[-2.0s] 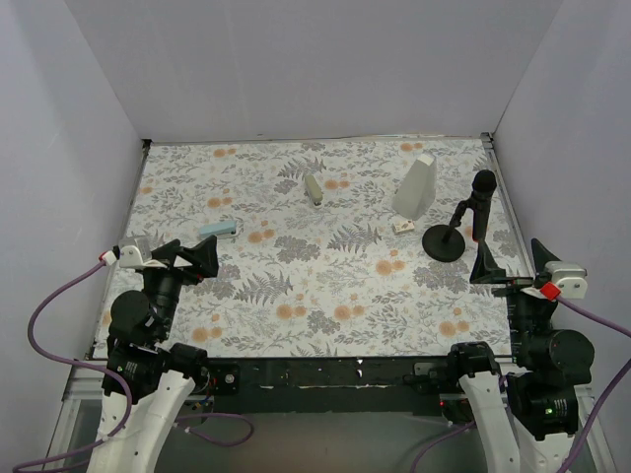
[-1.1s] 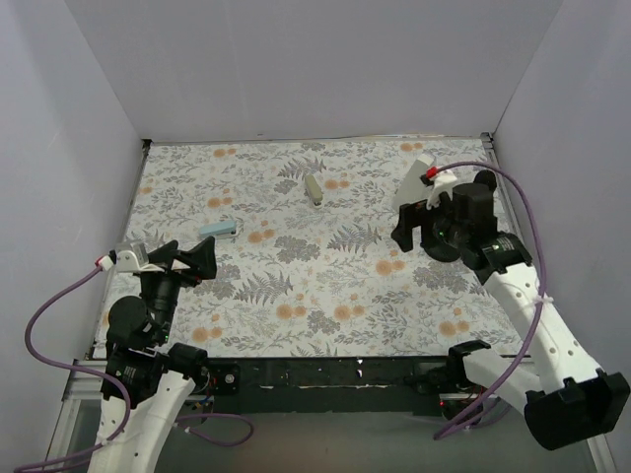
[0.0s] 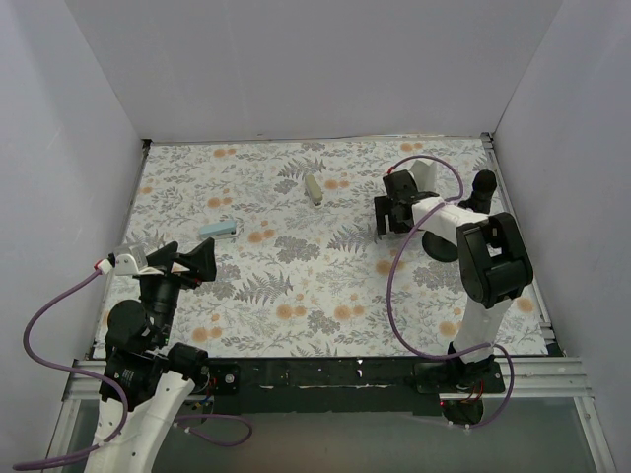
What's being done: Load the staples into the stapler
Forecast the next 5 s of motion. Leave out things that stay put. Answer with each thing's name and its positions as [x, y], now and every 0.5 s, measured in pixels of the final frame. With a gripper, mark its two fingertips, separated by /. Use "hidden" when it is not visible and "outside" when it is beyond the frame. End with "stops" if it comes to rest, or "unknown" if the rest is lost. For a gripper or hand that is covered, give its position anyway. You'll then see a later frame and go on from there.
small white staple box: hidden [403, 227] [402, 229] hidden hidden hidden [345, 291] [345, 291] [345, 291] hidden hidden
robot's left gripper: [176, 241]/[211, 236] [176, 241]/[212, 236] [177, 241]/[212, 236] [178, 241]/[213, 237] [195, 239]/[229, 238] [238, 253]/[268, 249] [283, 284]/[312, 276] [314, 279]/[345, 289] [326, 277]/[347, 299] [337, 281]/[351, 300] [346, 284]/[354, 296]
robot's right gripper: [388, 231]/[417, 228] [387, 227]/[414, 226] [388, 229]/[407, 228] [361, 265]/[380, 261] [333, 295]/[359, 288] [339, 280]/[365, 273] [361, 280]/[380, 276] [363, 281]/[383, 277] [370, 275]/[391, 272] [366, 275]/[384, 273] [365, 280]/[380, 279]

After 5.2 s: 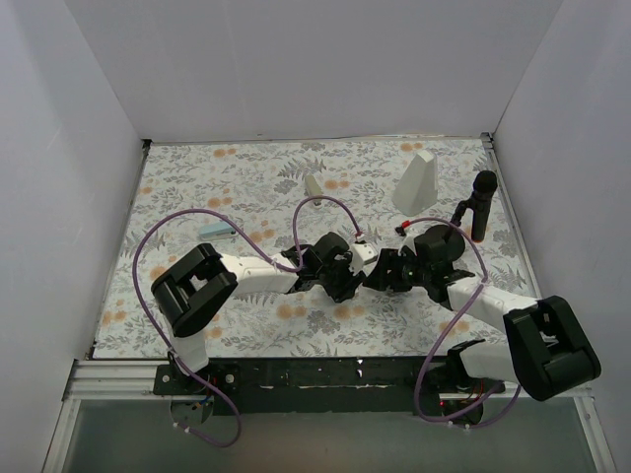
robot's left gripper: [347, 286]/[353, 296] [348, 289]/[354, 297] [349, 289]/[354, 297] [349, 289]/[354, 297] [348, 289]/[354, 297] [348, 289]/[353, 298] [343, 291]/[350, 302] [337, 291]/[346, 305] [317, 283]/[344, 287] [331, 291]/[347, 283] [340, 294]/[350, 288]
robot's right gripper: [364, 282]/[378, 282] [361, 283]/[371, 283] [359, 284]/[365, 284] [359, 285]/[364, 285] [358, 285]/[361, 285] [361, 286]/[361, 286] [367, 285]/[367, 285] [370, 284]/[370, 284] stops

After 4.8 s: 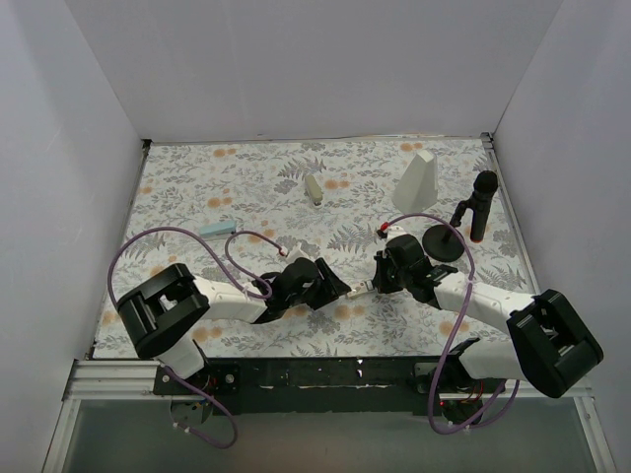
robot's left gripper: [338, 295]/[349, 288] [343, 295]/[350, 289] [347, 292]/[351, 289] [349, 291]/[350, 290] [341, 297]/[342, 297] [340, 298]/[341, 297] [328, 299]/[344, 287] [275, 246]/[309, 238] [201, 236]/[232, 220] [198, 232]/[223, 210] [197, 205]/[232, 208]
robot's right gripper: [374, 282]/[374, 282] [373, 282]/[373, 282] [373, 282]/[373, 282] [375, 283]/[375, 283] [377, 283]/[377, 283] [378, 282]/[378, 282] [376, 279]/[382, 277] [372, 267]/[394, 258] [370, 276]/[391, 260] [369, 282]/[388, 265] [367, 285]/[384, 268]

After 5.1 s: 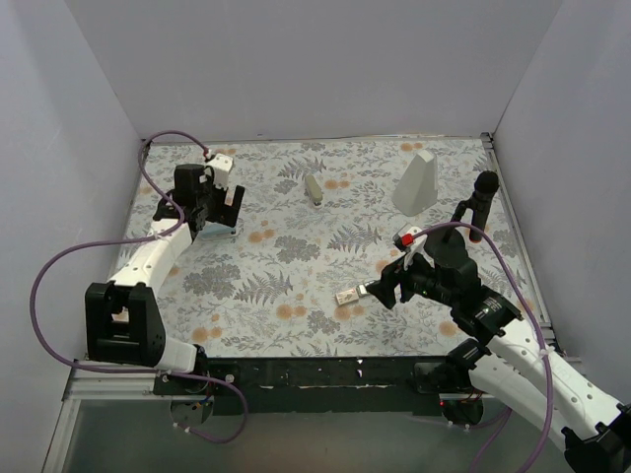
light blue stapler: [218, 231] hidden [218, 231] [219, 233] [228, 239] [270, 250] [295, 258] [301, 263] [304, 264] [305, 263] [310, 258]
robot's left gripper: [202, 201]/[234, 212] [218, 216]/[241, 237] [219, 217]/[239, 237] [224, 222]/[234, 231] [231, 222]/[239, 228] [277, 236]/[284, 242] [298, 249]/[301, 259] [303, 256]/[305, 267] [304, 256]/[306, 267] [297, 252]/[300, 263] [273, 245]/[278, 252]
robot's right gripper: [366, 286]/[383, 268] [363, 288]/[379, 269] [362, 287]/[378, 269] [363, 289]/[378, 271] [363, 289]/[378, 270] [358, 292]/[372, 273] [334, 285]/[341, 260] [311, 275]/[316, 248] [305, 269]/[306, 254] [313, 267]/[314, 256] [335, 262]/[338, 250]

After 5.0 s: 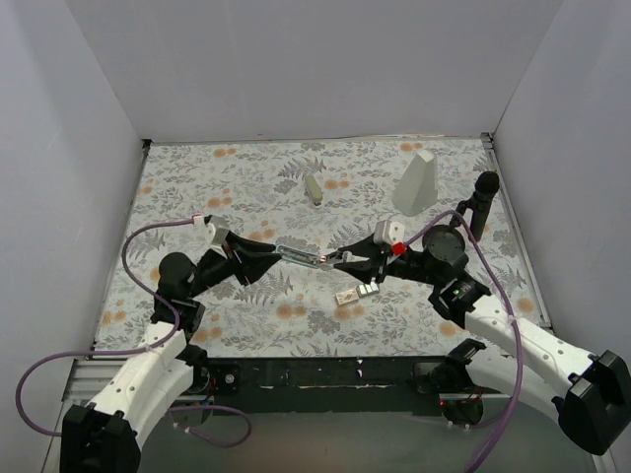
light blue stapler: [309, 258] [335, 256] [338, 256] [339, 256] [336, 258] [332, 263] [332, 266] [338, 267] [342, 260] [352, 247] [345, 254]
robot's left gripper: [274, 246]/[279, 252] [271, 236]/[276, 238] [324, 234]/[351, 240] [315, 240]/[335, 241] [328, 243]/[333, 244] [300, 251]/[304, 250] [309, 262]/[310, 262] [313, 264]/[318, 262] [314, 252]/[324, 250] [327, 280]/[337, 277] [304, 245]/[329, 243]
robot's right gripper: [335, 262]/[338, 250] [338, 261]/[341, 250] [334, 257]/[338, 247] [335, 258]/[340, 248] [336, 260]/[341, 250] [339, 260]/[344, 250] [337, 260]/[343, 249] [338, 259]/[343, 248] [336, 263]/[341, 252] [349, 243]/[355, 231] [341, 251]/[346, 240]

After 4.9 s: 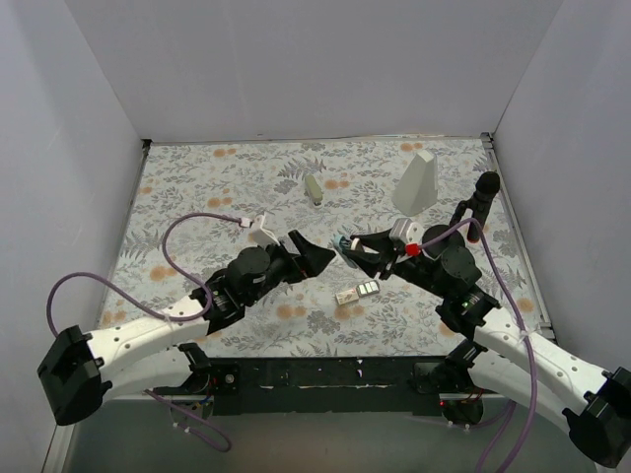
light blue stapler: [348, 250] [339, 263] [335, 269] [334, 269] [331, 265] [329, 263] [328, 262] [327, 261] [320, 260] [327, 261] [326, 259]
robot's left gripper: [310, 257]/[334, 251] [300, 239]/[324, 268] [326, 253]/[332, 281] [331, 259]/[333, 281] [331, 264]/[332, 277] [327, 256]/[329, 269] [326, 257]/[328, 270] [325, 255]/[327, 268] [299, 252]/[303, 265] [265, 238]/[267, 240] [267, 217]/[291, 230]
robot's right gripper: [343, 248]/[349, 237] [335, 262]/[338, 250] [332, 273]/[333, 260] [332, 275]/[333, 261] [330, 272]/[332, 259] [330, 264]/[335, 241] [331, 266]/[334, 247] [331, 263]/[332, 253] [337, 260]/[338, 248] [355, 261]/[357, 249] [351, 258]/[353, 247]

